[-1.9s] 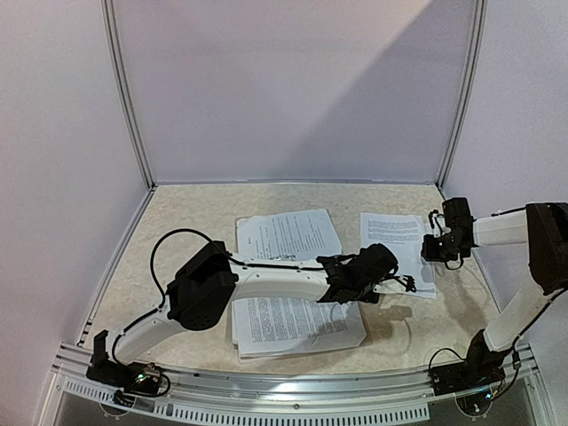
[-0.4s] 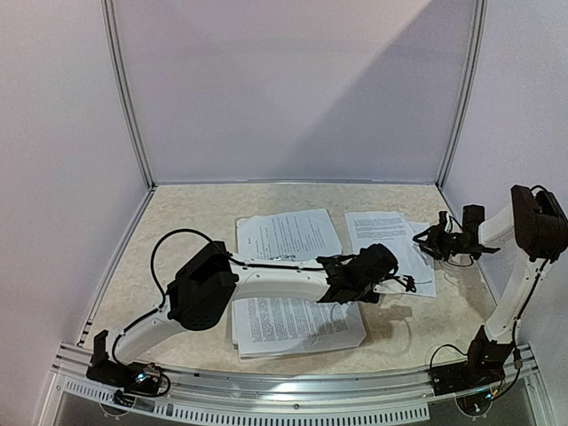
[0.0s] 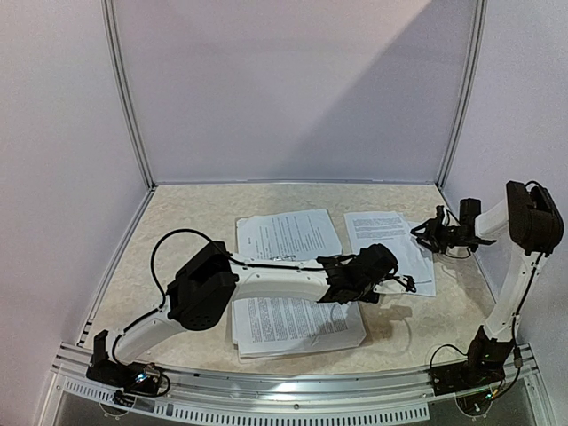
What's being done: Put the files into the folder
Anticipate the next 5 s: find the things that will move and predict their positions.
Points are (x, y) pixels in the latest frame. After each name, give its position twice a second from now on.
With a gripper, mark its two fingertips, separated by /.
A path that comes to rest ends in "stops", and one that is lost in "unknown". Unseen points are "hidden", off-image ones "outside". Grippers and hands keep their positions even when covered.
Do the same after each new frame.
white sheet with dense paragraphs: (385, 248) (385, 248) (382, 242) (380, 245) (385, 224) (371, 162) (288, 204) (272, 207) (265, 159) (256, 126) (255, 124)
robot's left gripper: (379, 256)/(374, 285) (379, 256)/(374, 285) (379, 256)/(374, 285) (379, 256)/(374, 285) (383, 255)/(375, 290) (319, 137)/(329, 188) (221, 143)/(229, 191) (232, 178)/(233, 198) (223, 162)/(223, 162) (190, 128)/(190, 128) (189, 131)/(189, 131)
robot's right gripper: (411, 232)/(416, 239) (410, 237)/(415, 246) (408, 238)/(411, 245) (408, 246)/(408, 246) (411, 213)/(411, 213) (374, 156)/(374, 156) (311, 200)/(311, 200) (309, 204)/(309, 204) (319, 217)/(338, 186) (338, 184)/(357, 156) (329, 157)/(329, 156)

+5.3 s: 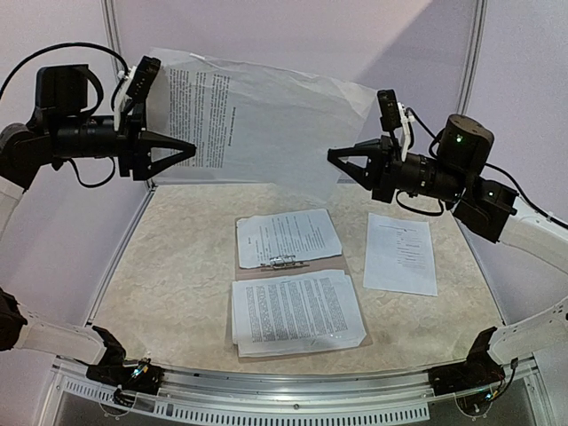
white sheet with dense paragraphs: (256, 125) (270, 157) (279, 178) (284, 202) (286, 217) (287, 223) (288, 225) (289, 230) (289, 236) stops
robot's left gripper: (193, 122)/(194, 148) (205, 144)/(205, 144) (228, 170)/(228, 170) (240, 198)/(240, 198) (243, 210)/(243, 210) (244, 214)/(244, 214) (244, 216)/(244, 216) (240, 215)/(245, 218) (235, 218)/(242, 223) (230, 227)/(237, 232) (229, 222)/(236, 228)
robot's right gripper: (329, 154)/(329, 154) (335, 169)/(335, 168) (329, 178)/(329, 178) (327, 205)/(327, 205) (325, 215)/(325, 215) (326, 220)/(326, 220) (327, 223)/(327, 223) (328, 224)/(330, 226) (331, 230)/(331, 230) (334, 224)/(342, 226) (365, 223)/(379, 224)

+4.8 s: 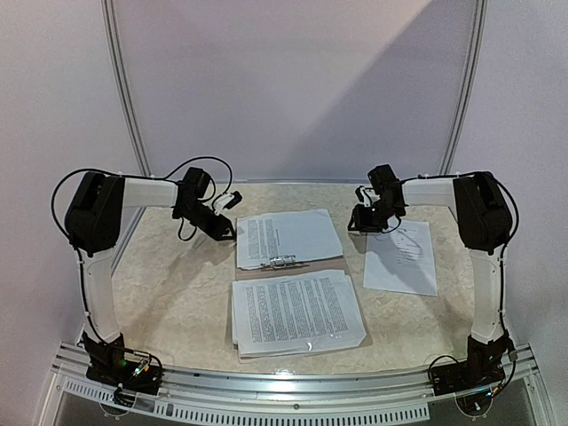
white sheet with sparse form text: (400, 254) (400, 254) (401, 254) (401, 254) (403, 251) (413, 219) (347, 196) (318, 208) (313, 212) (300, 196) (278, 157)
robot's left gripper: (229, 232)/(236, 237) (278, 210)/(284, 224) (358, 239)/(358, 257) (369, 253)/(366, 271) (370, 252)/(368, 270) (368, 231)/(367, 262) (268, 91)/(278, 147) (264, 157)/(268, 206) (253, 147)/(260, 185) (266, 187)/(266, 187) (214, 137)/(214, 137)
robot's right gripper: (349, 228)/(359, 229) (422, 240)/(439, 246) (427, 239)/(440, 249) (424, 237)/(433, 248) (418, 248)/(420, 253) (414, 209)/(414, 209) (359, 197)/(359, 197) (337, 221)/(337, 221) (337, 223)/(337, 223) (338, 220)/(340, 209) (349, 207)/(367, 183)

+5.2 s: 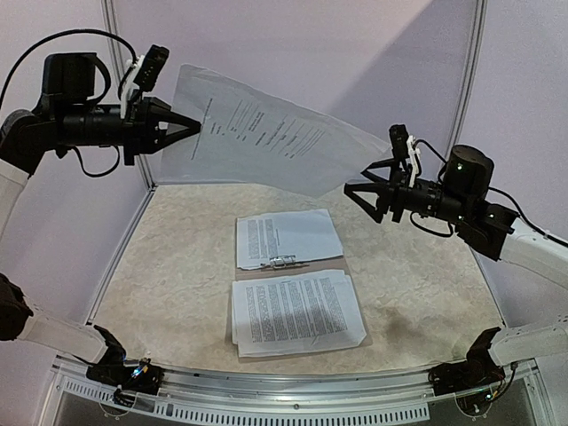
white sheet with sparse form text: (266, 135) (266, 139) (265, 144) (271, 160) (280, 195) (284, 216) (286, 223) (287, 227) (287, 229) (287, 231) (287, 234)
robot's left gripper: (200, 126)/(200, 126) (193, 122)/(193, 122) (197, 121)/(198, 129) (206, 161)/(207, 162) (235, 198)/(235, 198) (242, 211)/(242, 211) (243, 220)/(243, 220) (244, 229)/(244, 229) stops
robot's right gripper: (345, 189)/(359, 170) (339, 167)/(340, 160) (337, 165)/(337, 165) (331, 159)/(331, 159) (329, 191)/(329, 191) (330, 213)/(330, 213) (329, 219)/(329, 219) (329, 221)/(329, 221) (330, 228)/(330, 228) stops

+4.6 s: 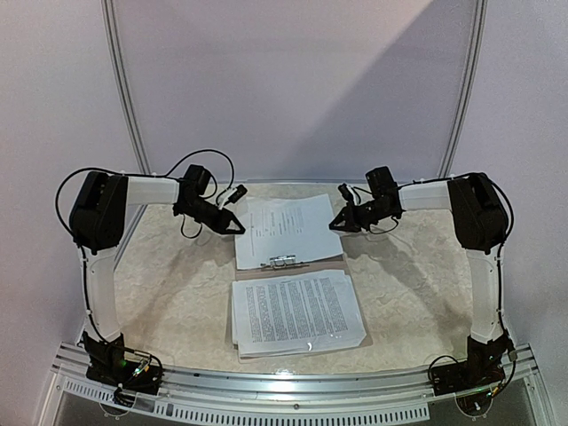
white sheet with sparse form text: (287, 232) (287, 235) (288, 237) (288, 238) (288, 238) (288, 238) (288, 239) (292, 241) stops
robot's left gripper: (244, 231)/(244, 231) (240, 231)/(244, 234) (230, 234)/(241, 241) (222, 223)/(232, 230) (219, 244)/(226, 251) (228, 268)/(232, 277) (238, 271)/(241, 279) (235, 273)/(238, 282) (223, 225)/(229, 233) (227, 221)/(235, 228) (235, 223)/(243, 231)
robot's right gripper: (331, 227)/(332, 227) (332, 230)/(334, 230) (339, 234)/(344, 235) (349, 231)/(354, 232) (354, 248)/(360, 248) (350, 267)/(355, 268) (347, 275)/(350, 275) (354, 283)/(357, 284) (353, 227)/(358, 228) (348, 235)/(352, 235) (346, 242)/(351, 241)

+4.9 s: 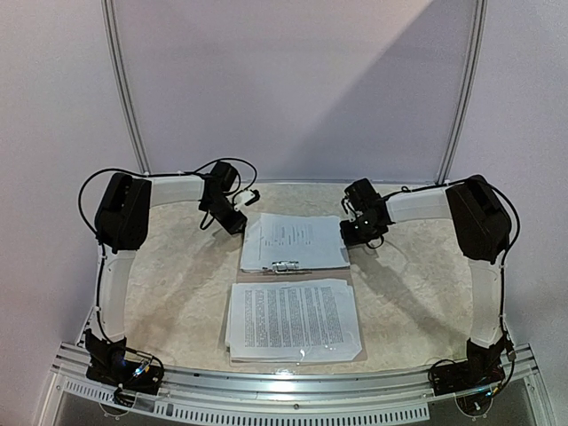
robot's left gripper: (236, 222)/(244, 231) (227, 221)/(236, 231) (219, 220)/(227, 230) (241, 254)/(245, 266) (247, 259)/(250, 269) (260, 268)/(262, 274) (265, 270)/(266, 274) (266, 274)/(266, 276) (271, 271)/(271, 273) (277, 267)/(277, 269) (277, 267)/(277, 269)
robot's right gripper: (345, 240)/(349, 239) (348, 243)/(353, 242) (326, 228)/(334, 227) (298, 258)/(307, 258) (295, 263)/(301, 263) (297, 263)/(300, 263) (299, 264)/(302, 264) (299, 264)/(302, 264) (300, 262)/(305, 262) (301, 257)/(310, 257) (303, 257)/(311, 258)

